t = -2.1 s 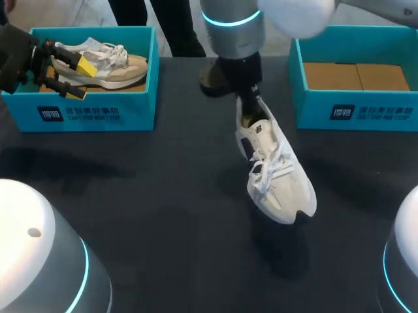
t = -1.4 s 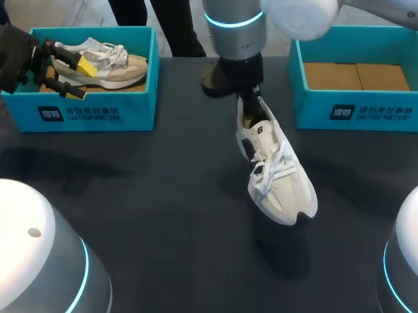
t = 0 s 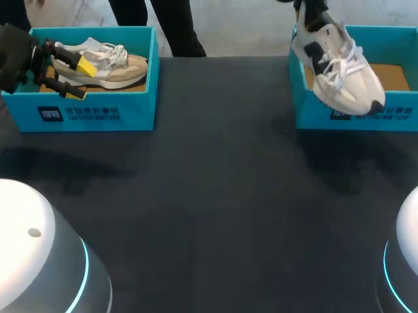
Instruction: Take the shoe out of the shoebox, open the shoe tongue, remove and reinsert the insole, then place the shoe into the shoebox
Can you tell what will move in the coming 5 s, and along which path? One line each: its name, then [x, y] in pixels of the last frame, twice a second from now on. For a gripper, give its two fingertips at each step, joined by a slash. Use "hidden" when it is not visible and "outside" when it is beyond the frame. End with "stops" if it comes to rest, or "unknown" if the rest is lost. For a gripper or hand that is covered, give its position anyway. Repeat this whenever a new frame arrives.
white sneaker with black logo: [339, 67] [359, 56] [380, 45] [397, 36] [400, 33] [404, 29] [399, 29] [388, 29] [378, 26] [368, 15] [366, 16]
robot's right gripper: [306, 29]/[303, 24] [305, 17]/[302, 12] [327, 2]/outside outside outside outside outside outside [412, 11]/[416, 8] [414, 12]/outside outside

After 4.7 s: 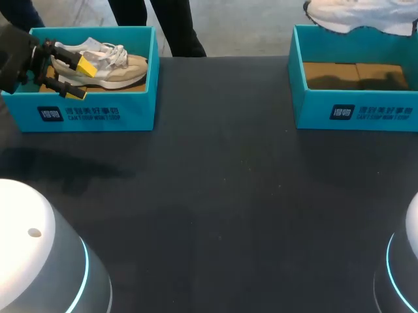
white sneaker with black logo: [364, 11] [367, 19] [368, 27] [367, 37] [366, 47] [365, 56] [363, 65] [363, 69] [363, 75] [364, 82] [364, 84]
robot's right gripper: [415, 12]/outside outside outside [416, 39]/outside [416, 47]/outside [412, 55]/[417, 55] [408, 65]/[414, 64] [409, 70]/[415, 70] [408, 78]/[415, 77] [412, 86]/outside [411, 91]/[417, 90]

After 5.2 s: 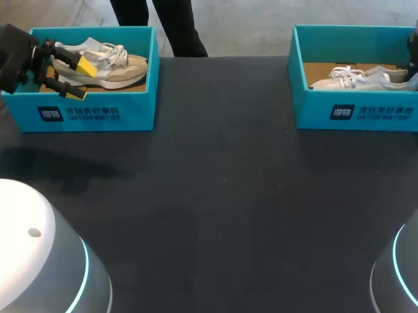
robot's right gripper: [411, 90]/[417, 90] [406, 94]/[412, 94] [404, 99]/[410, 98] [403, 99]/[409, 98] [396, 98]/[417, 96] [391, 92]/outside [391, 87]/outside [391, 77]/outside [389, 72]/outside [383, 71]/[417, 72] [379, 76]/[414, 77]

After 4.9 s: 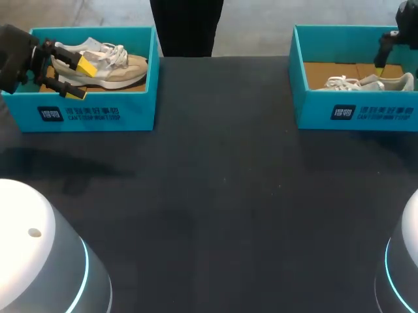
robot's left gripper: [94, 75]/[85, 95] [94, 75]/[85, 95] [94, 75]/[85, 95] [94, 75]/[85, 95] [94, 75]/[85, 95] [82, 56]/[68, 74] [62, 32]/[42, 43] [47, 23]/[22, 29] [35, 22]/[8, 25] [35, 19]/[8, 20] [38, 15]/[8, 14]
robot's right gripper: [380, 75]/[415, 76] [382, 73]/[417, 74] [385, 74]/outside [388, 78]/outside stops

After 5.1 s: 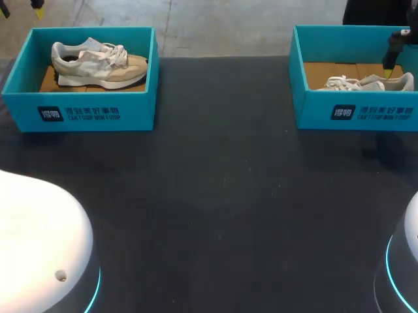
robot's left gripper: [37, 15]/[7, 14] [40, 20]/[10, 20] [54, 30]/[25, 29] [58, 41]/[31, 40] [62, 48]/[37, 46] [64, 53]/[43, 51] [66, 58]/[49, 56] [62, 59]/[53, 58] [69, 65]/[46, 62] [68, 68]/[52, 66] [63, 68]/[57, 67]

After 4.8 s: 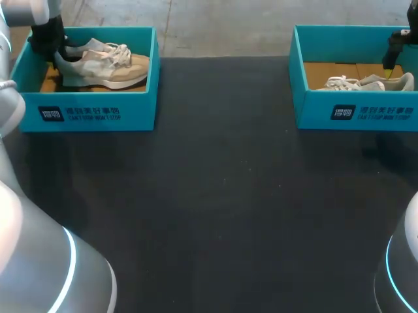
beige and white sneaker: [102, 65] [100, 64] [97, 62] [91, 48] [85, 34] [78, 23] [73, 19] [75, 26] [81, 45] [107, 77] [135, 106]
robot's left gripper: [62, 68]/[56, 67] [62, 67]/[57, 67] [57, 62]/[52, 62] [49, 53]/[44, 53] [41, 37]/[35, 37] [32, 24]/[25, 23] [22, 14]/[15, 13] [18, 22]/[11, 21] [18, 41]/[10, 41] [39, 76]/[31, 76] [71, 106]/[62, 106]

